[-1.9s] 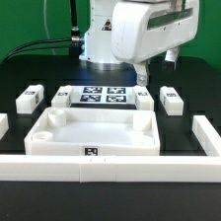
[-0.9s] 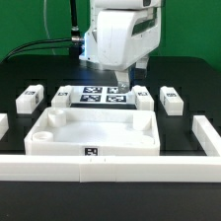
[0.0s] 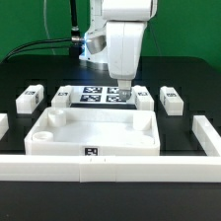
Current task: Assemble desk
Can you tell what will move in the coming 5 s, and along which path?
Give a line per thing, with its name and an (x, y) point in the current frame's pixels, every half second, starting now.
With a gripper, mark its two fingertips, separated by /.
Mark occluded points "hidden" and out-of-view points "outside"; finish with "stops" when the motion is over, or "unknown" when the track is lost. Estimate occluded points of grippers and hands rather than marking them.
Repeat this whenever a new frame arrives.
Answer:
white square tabletop: (95, 134) (95, 134) (95, 134) (90, 136) (92, 138) (93, 138) (125, 140) (135, 139) stops
gripper: (125, 97)/(127, 86) (116, 110)/(115, 99) (114, 130)/(115, 117) (115, 129)/(116, 118) (115, 124)/(115, 123) (117, 125)/(117, 123) (140, 125)/(140, 124) (147, 126)/(147, 124) (147, 129)/(146, 120) (148, 115)/(151, 101) (161, 95)/(170, 85)

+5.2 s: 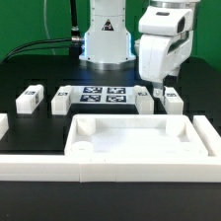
gripper: (161, 95)/(171, 85) (155, 91)/(178, 85) (154, 89)/(184, 85) (164, 95)/(196, 93) (161, 94)/(193, 92) (166, 97)/(198, 96) (163, 94)/(193, 94) (162, 100)/(193, 99) (159, 104)/(188, 104) (164, 105)/(183, 105) (168, 105)/(181, 105)

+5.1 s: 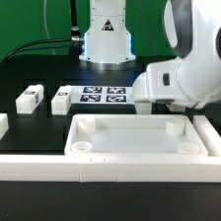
white table leg: (174, 98) (177, 81) (181, 73) (185, 71) (190, 71) (197, 71) (203, 71) (204, 80) (205, 91) (204, 98) (200, 100)
gripper: (169, 102)/(182, 102) (172, 79)/(187, 77) (175, 82)/(189, 80) (179, 73)/(194, 71) (182, 65)/(199, 63) (188, 64)/(205, 62) (195, 53)/(214, 51) (200, 67)/(218, 65) (201, 76)/(219, 74) (199, 77)/(217, 76) (192, 79)/(211, 78)

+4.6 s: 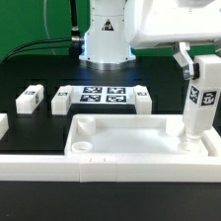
white table leg: (203, 98) (199, 100) (199, 106) (200, 111) stops
gripper: (197, 77)/(216, 76) (192, 80)/(210, 78) (192, 85)/(210, 84) (191, 92)/(209, 90) (194, 93)/(212, 92) (186, 93)/(219, 90) (186, 67)/outside (182, 74)/outside (172, 84)/(213, 79) (178, 83)/(219, 78) (182, 84)/outside

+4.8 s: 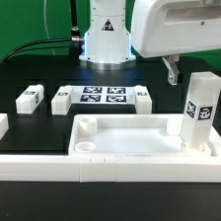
white square tabletop: (138, 140) (139, 139) (140, 139) (141, 139) (143, 139) stops
gripper: (181, 82)/outside (189, 85)/(214, 81) (192, 84)/(211, 82) (194, 84)/(215, 85) (196, 83)/(215, 87) (204, 83)/(219, 88) (195, 83)/outside (189, 86)/outside (189, 90)/outside (196, 90)/outside (198, 89)/(217, 86)

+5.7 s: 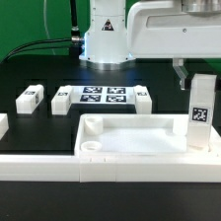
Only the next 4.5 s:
gripper: (193, 89)/(215, 89) (191, 88)/(210, 91) (193, 87)/(207, 92) (200, 87)/(204, 93) (210, 87)/(209, 95) (204, 85)/(219, 96) (191, 86)/outside (185, 85)/outside (182, 89)/outside (195, 89)/(217, 89)

